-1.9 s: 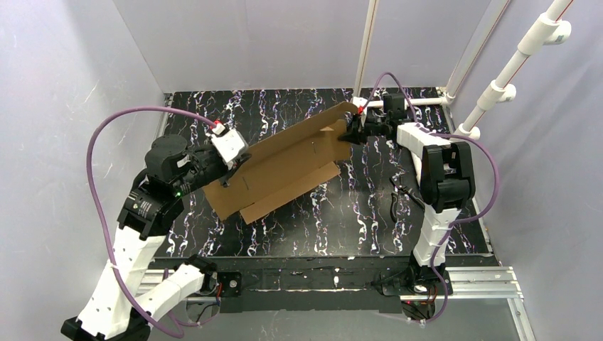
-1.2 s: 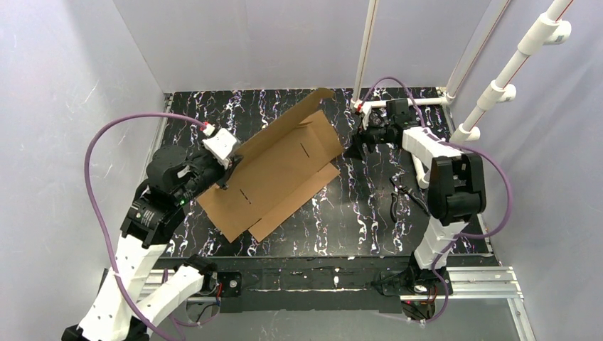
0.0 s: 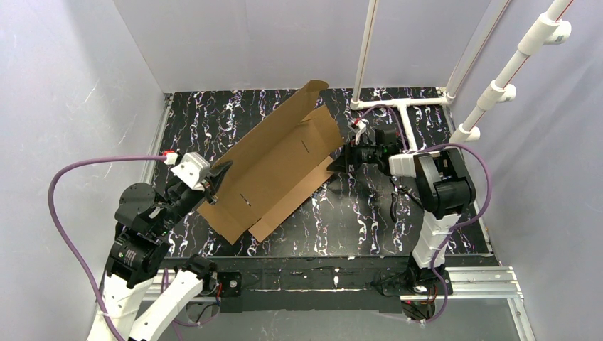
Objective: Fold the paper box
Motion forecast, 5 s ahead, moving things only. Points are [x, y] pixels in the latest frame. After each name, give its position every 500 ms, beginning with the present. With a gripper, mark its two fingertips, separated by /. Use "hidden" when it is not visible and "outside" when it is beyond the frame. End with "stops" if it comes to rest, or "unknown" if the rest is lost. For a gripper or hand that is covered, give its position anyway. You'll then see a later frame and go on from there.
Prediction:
brown cardboard box: [273, 168] [271, 171] [277, 163] [279, 172] [285, 184] [296, 195] [294, 197] [289, 181] [283, 163] [286, 170] [286, 170]
robot's left gripper: [232, 157]/[233, 158] [236, 154]/[237, 155] [253, 142]/[254, 143] [256, 152]/[257, 153] [256, 161]/[257, 162] [254, 163]/[255, 164] [253, 163]/[254, 165] [251, 149]/[252, 151] [259, 150]/[260, 151] [258, 161]/[259, 162] [252, 157]/[253, 158]
robot's right gripper: [327, 167]/[335, 161] [328, 164]/[328, 164] [328, 160]/[328, 160] [328, 170]/[328, 169] [333, 178]/[339, 169] [345, 152]/[355, 133] [347, 170]/[350, 160] [341, 149]/[341, 149] [339, 136]/[339, 136] [343, 143]/[343, 143] [343, 147]/[343, 147]

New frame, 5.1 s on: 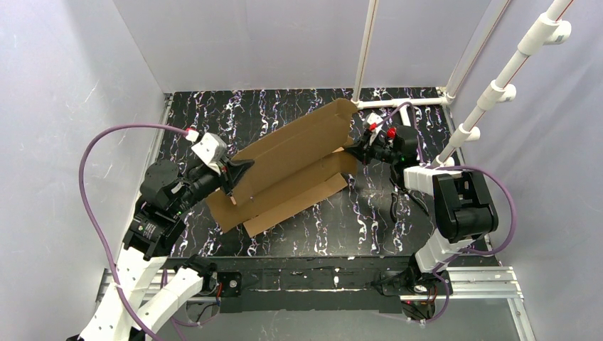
brown cardboard box: [285, 170] [288, 179] [290, 181] [288, 170] [287, 160] [282, 158] [278, 159] [274, 162] [270, 168] [267, 170] [264, 172]
robot's left gripper: [253, 158]/[254, 159] [253, 159]/[254, 160] [254, 168]/[254, 169] [247, 168]/[248, 169] [248, 146]/[249, 147] [239, 129]/[241, 130] [235, 127]/[237, 127] [235, 130]/[236, 131] [229, 141]/[231, 142] [226, 144]/[227, 144] [225, 151]/[226, 152]
robot's right gripper: [344, 147]/[344, 147] [343, 150]/[343, 150] [343, 159]/[343, 158] [345, 163]/[345, 163] [343, 149]/[343, 149] [344, 147]/[344, 147] [343, 148]/[343, 148] [337, 155]/[337, 155] [333, 159]/[333, 159] [327, 165]/[327, 165] [316, 167]/[317, 166]

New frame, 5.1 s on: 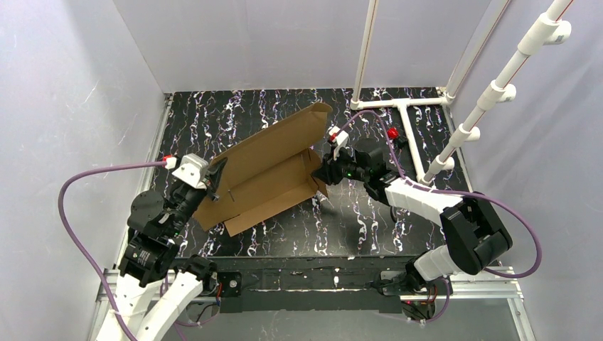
brown cardboard box: [264, 172] [262, 178] [266, 182] [275, 192] [281, 197] [284, 190] [283, 165] [282, 152] [283, 161] stops
robot's left gripper: [226, 155]/[227, 156] [230, 161]/[231, 162] [234, 165]/[235, 166] [239, 170]/[240, 171] [240, 167]/[241, 169] [242, 160]/[243, 161] [250, 130]/[251, 132] [262, 147]/[263, 148] [261, 159]/[262, 161] [259, 166]/[259, 167] [258, 166]/[259, 167]
robot's right gripper: [312, 172]/[316, 168] [317, 190]/[321, 178] [317, 189]/[317, 180] [321, 175]/[322, 170] [338, 170]/[346, 158] [337, 163]/[337, 163] [334, 121]/[334, 121] [339, 141]/[339, 141] [337, 153]/[338, 152] [332, 162]/[335, 157] [328, 171]/[332, 160]

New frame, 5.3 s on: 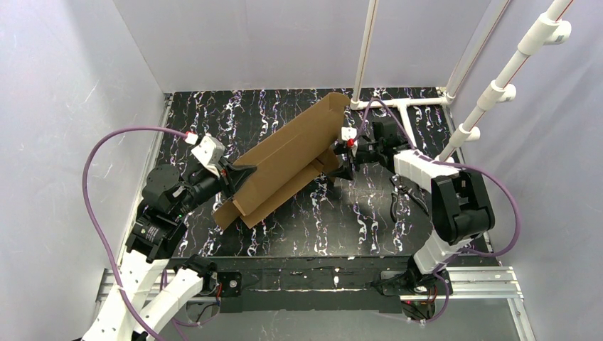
brown cardboard box: [285, 162] [287, 158] [290, 156] [287, 155] [282, 154] [277, 153] [272, 153] [268, 154] [268, 154] [264, 153] [260, 153]
robot's left gripper: [256, 164]/[257, 165] [256, 162]/[258, 163] [258, 162]/[259, 163] [250, 158]/[251, 159] [242, 156]/[244, 157] [238, 154]/[239, 155] [230, 154]/[231, 154] [227, 153]/[228, 154] stops
robot's right gripper: [328, 173]/[328, 154] [340, 184]/[334, 170] [335, 158]/[336, 154] [323, 150]/[326, 139] [324, 161]/[327, 148] [318, 169]/[320, 155] [315, 168]/[316, 153] [321, 163]/[320, 146] [321, 144]/[322, 138] [305, 153]/[308, 140] [294, 154]/[298, 142]

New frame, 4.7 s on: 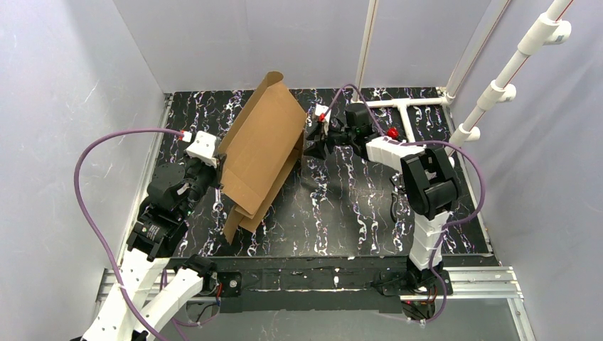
brown cardboard box: [262, 153] [258, 153] [256, 152] [253, 152] [250, 154] [255, 158] [284, 176] [300, 189] [302, 197] [304, 194] [306, 187]
robot's left gripper: [224, 152]/[226, 153] [222, 154]/[224, 154] [221, 155]/[223, 156] [221, 156]/[222, 157] [220, 157]/[221, 157] [218, 154]/[219, 154] [244, 168]/[245, 169] [246, 161]/[247, 161] [248, 165]/[249, 165] [250, 163]/[251, 163] [263, 156]/[264, 156]
robot's right gripper: [303, 152]/[306, 139] [293, 153]/[296, 141] [287, 146]/[289, 132] [278, 143]/[279, 133] [275, 135]/[275, 134] [291, 132]/[291, 131] [342, 160]/[342, 159] [339, 156]/[340, 154] [340, 181]/[344, 174] [354, 187]/[354, 187] [350, 171]/[350, 171]

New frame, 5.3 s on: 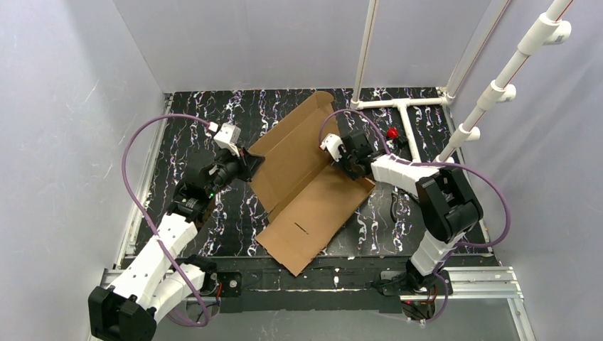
brown cardboard box: [307, 183] [307, 183] [306, 178] [305, 173] [305, 171] [304, 165] [304, 170] stops
robot's left gripper: [263, 156]/[264, 156] [261, 154]/[262, 155] [265, 148]/[266, 148] [269, 145]/[270, 146] [261, 136]/[274, 139] [226, 154]/[253, 156] [236, 207]/[255, 200] [241, 194]/[261, 189] stops
robot's right gripper: [348, 172]/[350, 169] [352, 174]/[358, 167] [353, 167]/[353, 167] [348, 165]/[349, 164] [351, 166]/[351, 166] [354, 165]/[357, 164] [352, 161]/[360, 157] [355, 167]/[363, 155] [355, 202]/[351, 178] [374, 204]/[372, 181] [374, 206]/[371, 183]

